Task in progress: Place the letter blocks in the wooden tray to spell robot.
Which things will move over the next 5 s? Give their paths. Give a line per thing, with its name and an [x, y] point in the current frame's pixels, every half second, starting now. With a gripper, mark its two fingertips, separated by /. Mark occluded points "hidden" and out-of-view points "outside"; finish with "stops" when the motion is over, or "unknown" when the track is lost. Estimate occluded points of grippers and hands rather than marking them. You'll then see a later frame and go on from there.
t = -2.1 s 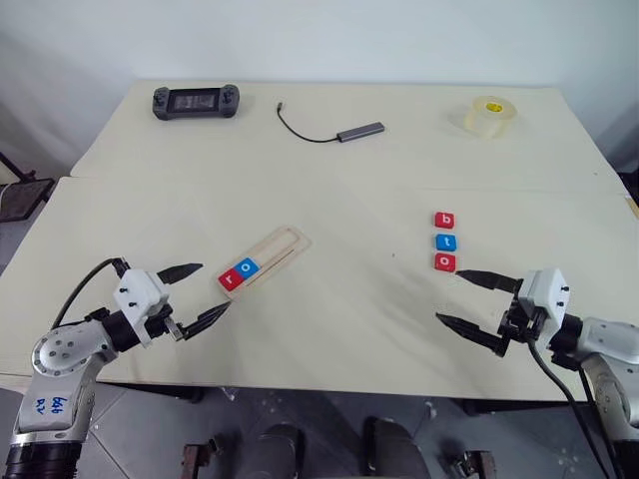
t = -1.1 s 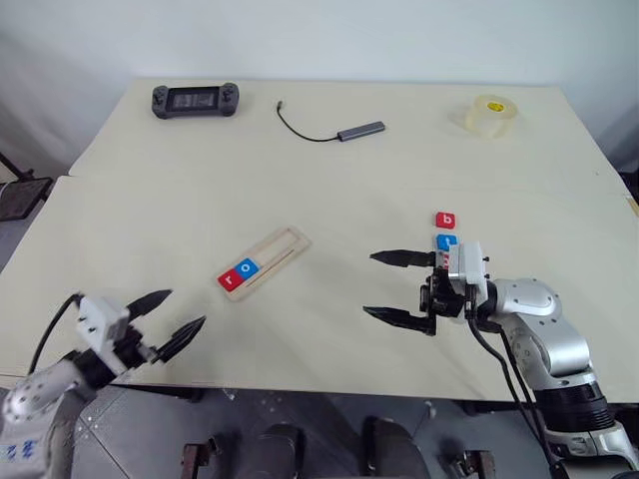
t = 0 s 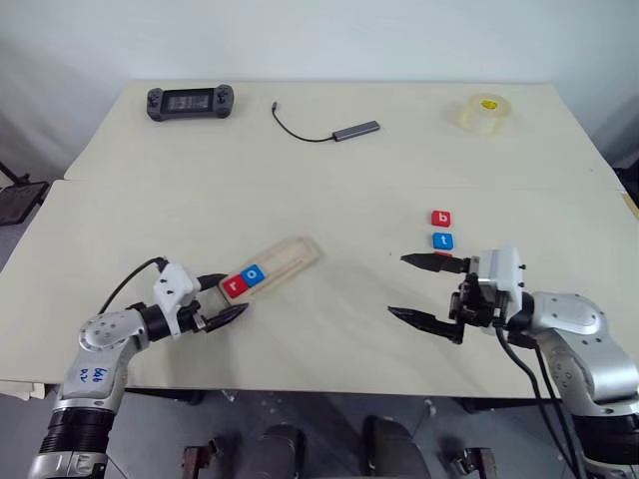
wooden tray: [269, 269] [323, 284] [361, 296] [360, 295] [359, 294] [363, 296] [360, 296] stops
red letter r block: [235, 286] [285, 289] [323, 290] [321, 291] [318, 290] [323, 291] [320, 292] stops
blue letter o block: [253, 275] [305, 284] [342, 291] [340, 291] [339, 290] [344, 292] [340, 292] stops
red letter b block: [440, 219] [444, 219] [437, 218] [435, 218] [433, 217] [440, 217] [435, 216] [433, 213] [444, 203] [474, 264] [456, 298]
left gripper: [229, 274]/[250, 304] [277, 276]/[288, 312] [310, 277]/[313, 319] [252, 282]/[263, 326] [250, 279]/[267, 322] [256, 278]/[275, 320] [255, 279]/[276, 321] [257, 278]/[278, 321] [267, 273]/[288, 317] [285, 275]/[299, 320] [286, 275]/[299, 321]
right gripper: [400, 257]/[387, 307] [453, 277]/[430, 323] [495, 296]/[462, 338] [579, 323]/[530, 348] [511, 229]/[470, 249] [477, 224]/[440, 235] [460, 224]/[426, 230] [443, 214]/[416, 217] [454, 204]/[433, 205] [486, 266]/[465, 266] [474, 291]/[453, 308]

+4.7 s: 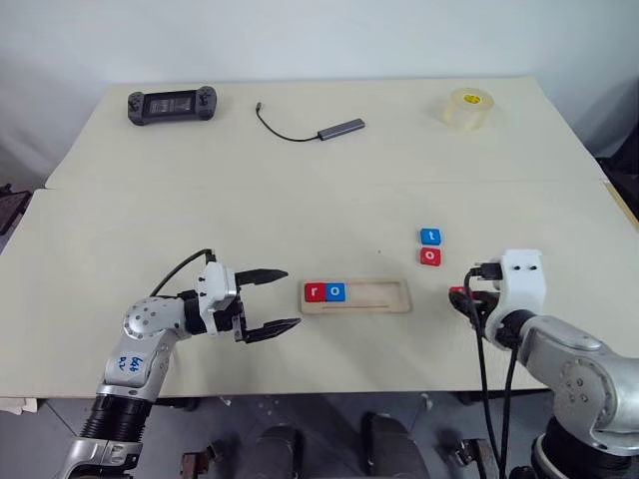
red letter b block: [458, 294] [455, 300] [455, 302] [443, 295] [402, 289] [360, 288] [360, 292] [359, 291] [362, 293] [365, 293] [357, 292]
red letter o block: [430, 256] [431, 257] [433, 257] [432, 257] hidden hidden hidden hidden hidden [443, 260] [433, 257]
blue letter t block: [430, 237] [431, 237] [433, 237] [432, 236] [432, 236] [434, 237] hidden [433, 237] [439, 239] [443, 241] [433, 237]
left gripper: [289, 273]/[302, 319] [284, 276]/[297, 322] [286, 275]/[298, 323] [287, 275]/[299, 325] [283, 279]/[298, 328] [279, 282]/[297, 329] [277, 280]/[296, 326] [280, 275]/[298, 321] [280, 276]/[297, 322] [277, 276]/[293, 321] [272, 270]/[288, 313]
right gripper: [470, 296]/[449, 296] [477, 288]/[455, 316] [464, 277]/[454, 319] [439, 277]/[439, 308] [398, 278]/[399, 301] [355, 275]/[357, 303] [373, 265]/[374, 302] [371, 286]/[371, 290] [411, 273]/[403, 288] [477, 273]/[450, 302] [506, 263]/[470, 289]

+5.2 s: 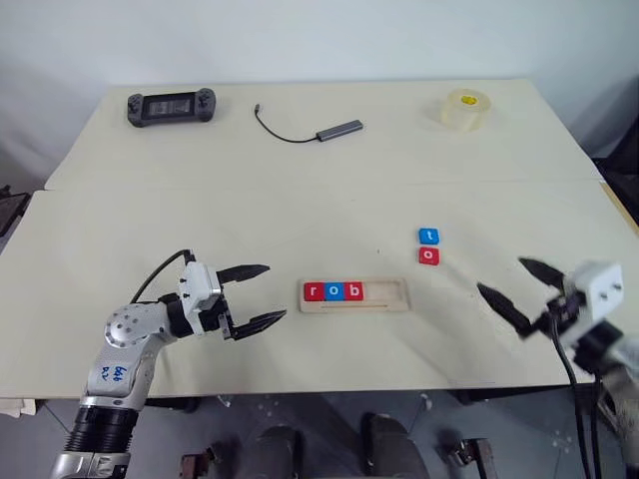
red letter o block: [428, 255] [442, 260] [437, 259] [443, 260] [449, 261] [458, 301] [461, 304] [456, 301] [427, 292] [388, 290] [380, 291]
blue letter t block: [428, 236] [442, 241] [438, 238] [439, 238] [439, 238] [434, 238] [436, 238] [435, 237] [431, 237] hidden [433, 237]
left gripper: [271, 267]/[287, 310] [272, 270]/[292, 314] [272, 269]/[292, 313] [275, 270]/[294, 315] [278, 271]/[297, 316] [289, 277]/[304, 321] [286, 278]/[301, 323] [281, 279]/[298, 326] [277, 276]/[295, 322] [280, 275]/[299, 322] [281, 273]/[301, 320]
right gripper: [518, 258]/[477, 283] [467, 230]/[430, 244] [466, 236]/[431, 247] [464, 249]/[435, 256] [462, 263]/[439, 264] [474, 299]/[451, 305] [485, 283]/[464, 311] [455, 283]/[454, 316] [424, 281]/[425, 304] [384, 276]/[384, 306] [385, 278]/[386, 309]

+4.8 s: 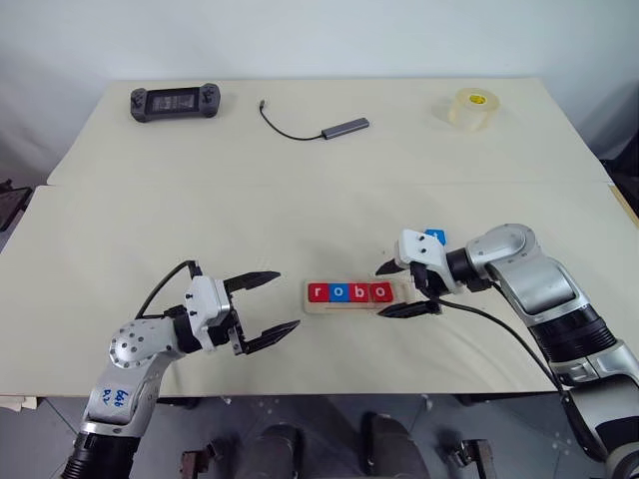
blue letter t block: [434, 237] [431, 237] [435, 238] [439, 239] [434, 237] [434, 237] [433, 236] [440, 243] [453, 279] [455, 297] [454, 298]
left gripper: [281, 273]/[301, 320] [283, 272]/[303, 319] [279, 270]/[299, 315] [275, 269]/[296, 312] [275, 262]/[296, 305] [278, 262]/[299, 304] [277, 262]/[301, 304] [282, 264]/[306, 307] [296, 280]/[312, 331] [303, 292]/[314, 345] [298, 289]/[311, 341]
right gripper: [375, 274]/[376, 313] [399, 283]/[399, 301] [435, 283]/[422, 304] [470, 282]/[445, 306] [504, 279]/[466, 303] [481, 244]/[443, 256] [454, 234]/[424, 237] [451, 245]/[428, 246] [465, 281]/[441, 281] [488, 287]/[463, 314] [469, 276]/[460, 313]

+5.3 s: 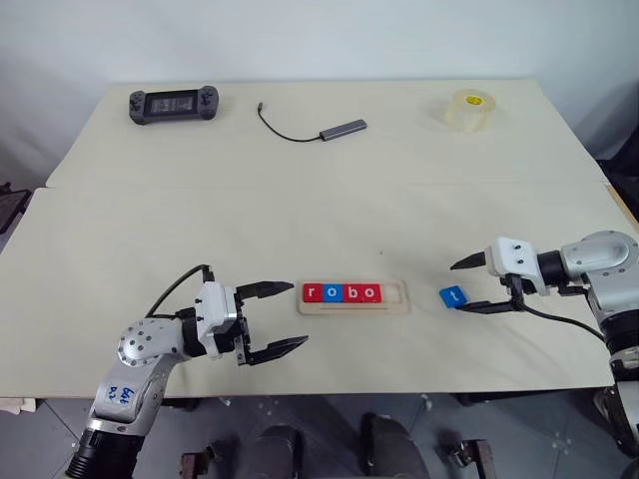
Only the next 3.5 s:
blue letter t block: [452, 296] [430, 293] [405, 293] [391, 292] [395, 289] [397, 288] [394, 292] [394, 292]
left gripper: [295, 285]/[309, 336] [293, 283]/[308, 334] [292, 280]/[309, 330] [291, 278]/[310, 328] [291, 276]/[310, 325] [291, 275]/[310, 324] [289, 276]/[308, 325] [280, 279]/[298, 328]
right gripper: [450, 268]/[454, 307] [428, 276]/[431, 304] [405, 281]/[408, 304] [393, 282]/[394, 303] [397, 280]/[399, 301] [400, 276]/[401, 301] [401, 269]/[401, 309] [418, 268]/[416, 304]

